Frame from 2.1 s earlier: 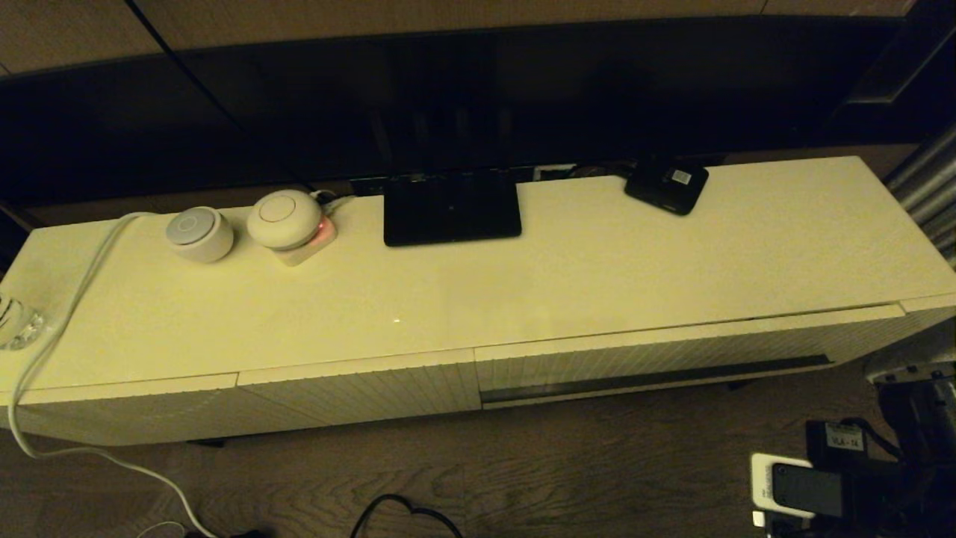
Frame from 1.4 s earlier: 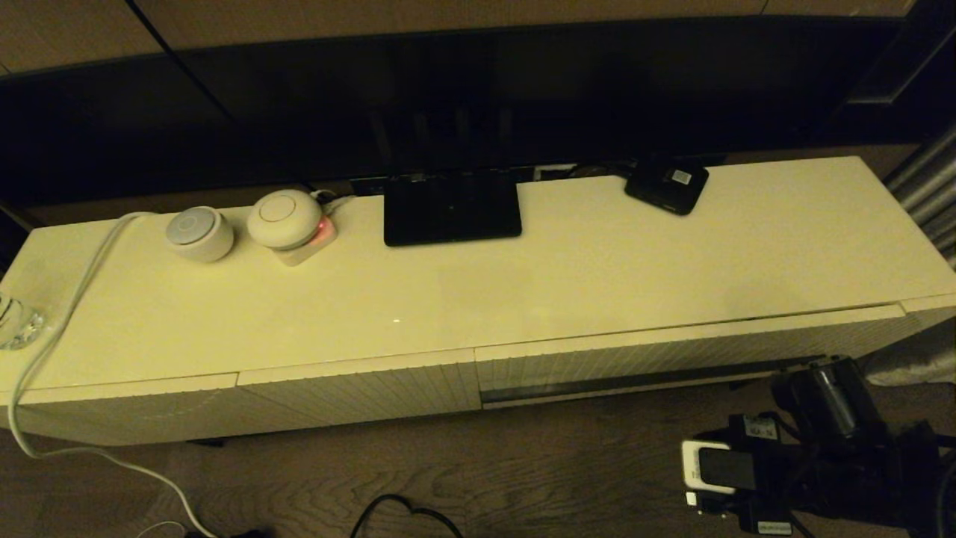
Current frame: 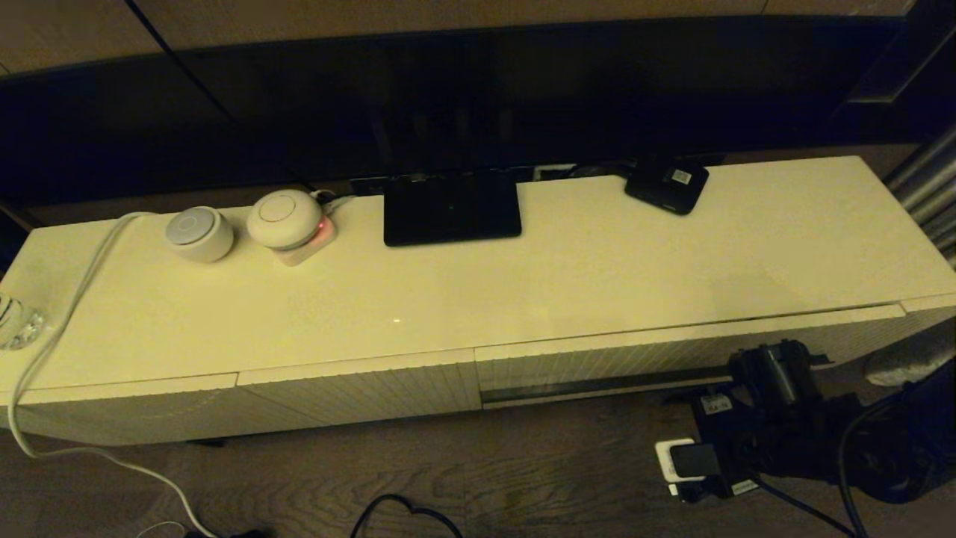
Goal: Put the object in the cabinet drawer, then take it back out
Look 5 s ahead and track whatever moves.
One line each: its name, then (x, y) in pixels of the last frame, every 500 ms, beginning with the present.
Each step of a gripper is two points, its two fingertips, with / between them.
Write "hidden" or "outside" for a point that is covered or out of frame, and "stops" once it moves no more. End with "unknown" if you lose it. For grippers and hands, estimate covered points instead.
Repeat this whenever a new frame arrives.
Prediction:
robot's right gripper: (686, 474)/(666, 402) (682, 461)/(667, 391) (676, 456)/(663, 387) (672, 447)/(662, 379) (664, 438)/(656, 372) (662, 437)/(654, 372) (670, 452)/(661, 384) (685, 478)/(672, 407) (682, 465)/(671, 393) (668, 442)/(661, 374) (663, 443)/(656, 377)

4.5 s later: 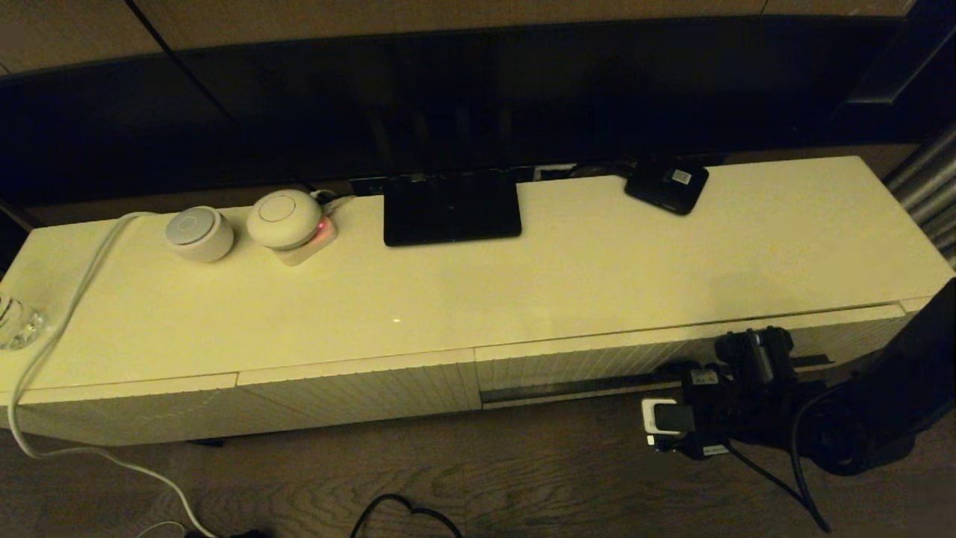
white cabinet drawer: (678, 335) (678, 335) (678, 335) (682, 350) (685, 361) stops
robot's right gripper: (667, 440)/(660, 373) (663, 444)/(656, 378) (665, 461)/(656, 394) (678, 497)/(664, 424) (695, 525)/(677, 444) (720, 512)/(705, 433) (781, 512)/(778, 495) (844, 479)/(845, 477) (842, 423)/(844, 423) (765, 381)/(766, 381) (729, 375)/(730, 375)

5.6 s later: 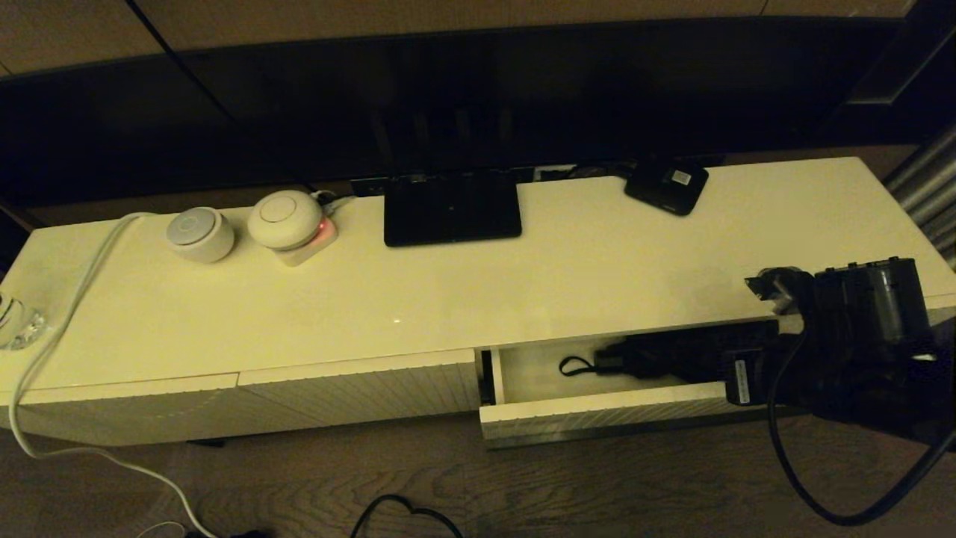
white cabinet drawer: (687, 366) (687, 366) (687, 366) (687, 367) (690, 372) (692, 378) (693, 382) (697, 391) (701, 403) (705, 415) (709, 427)
black folded umbrella: (698, 350) (698, 350) (698, 350) (698, 350) (701, 356) (705, 361) (707, 366) (713, 377) (718, 390) (725, 404) (731, 419)
robot's right gripper: (717, 363)/(718, 363) (718, 373)/(720, 373) (715, 369)/(716, 369) (715, 361)/(716, 361) (713, 365)/(714, 365) (705, 378)/(706, 377) (715, 403)/(716, 403) (727, 442)/(729, 442) (729, 466)/(730, 466) (740, 497)/(741, 497) (753, 523)/(754, 523)

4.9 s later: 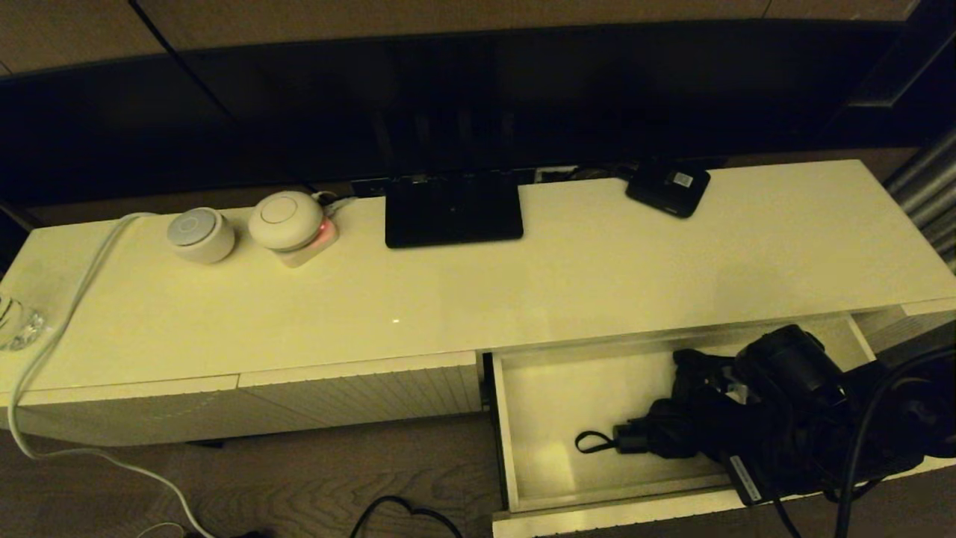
robot's right gripper: (752, 521)/(754, 520) outside (764, 522)/(765, 521) (765, 466)/(766, 465) (785, 456)/(785, 454) (784, 469)/(784, 467) (788, 477)/(778, 437) (786, 484)/(766, 414) (771, 485)/(748, 408) (767, 493)/(742, 413) (766, 501)/(741, 422)

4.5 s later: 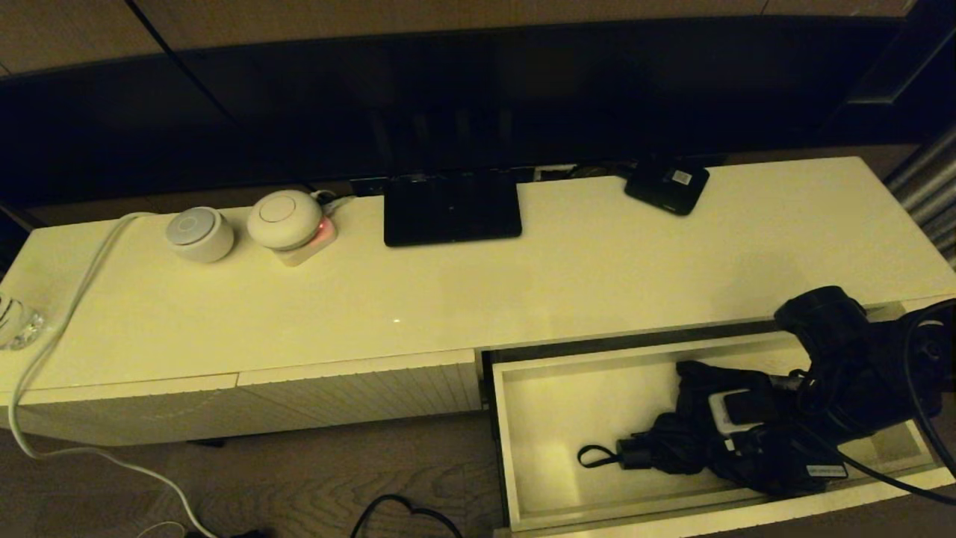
black folded umbrella: (735, 429) (735, 427) (736, 425) (738, 422) (762, 400) (807, 348) (820, 273) (784, 240) (757, 242) (755, 250) (763, 255)
robot's right gripper: (767, 493)/(742, 414) (766, 501)/(741, 422) (754, 477)/(743, 439) (751, 442)/(751, 440) (780, 427)/(779, 425) (831, 380)/(831, 377) (860, 284)/(860, 282) (794, 260)/(795, 258) (760, 259)/(760, 257) (762, 262)/(763, 260) (789, 280)/(789, 278)

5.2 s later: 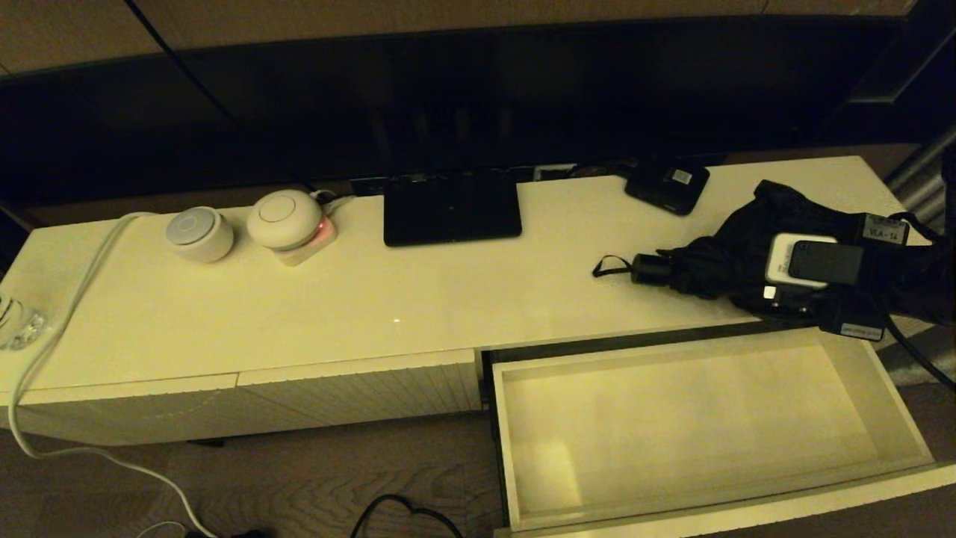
white cabinet drawer: (711, 436) (711, 436) (711, 436) (711, 436) (711, 436) (711, 436) (711, 436) (711, 436) (710, 434) (701, 405) (693, 384)
black folded umbrella: (766, 256) (755, 260) (745, 266) stops
robot's right gripper: (786, 274)/(787, 272) (767, 268)/(768, 265) (750, 283)/(767, 232) (788, 318)/(810, 239) (836, 431)/(836, 428) (829, 537)/(828, 535) outside outside outside/(767, 536) (746, 475)/(746, 473) (729, 438)/(730, 437)

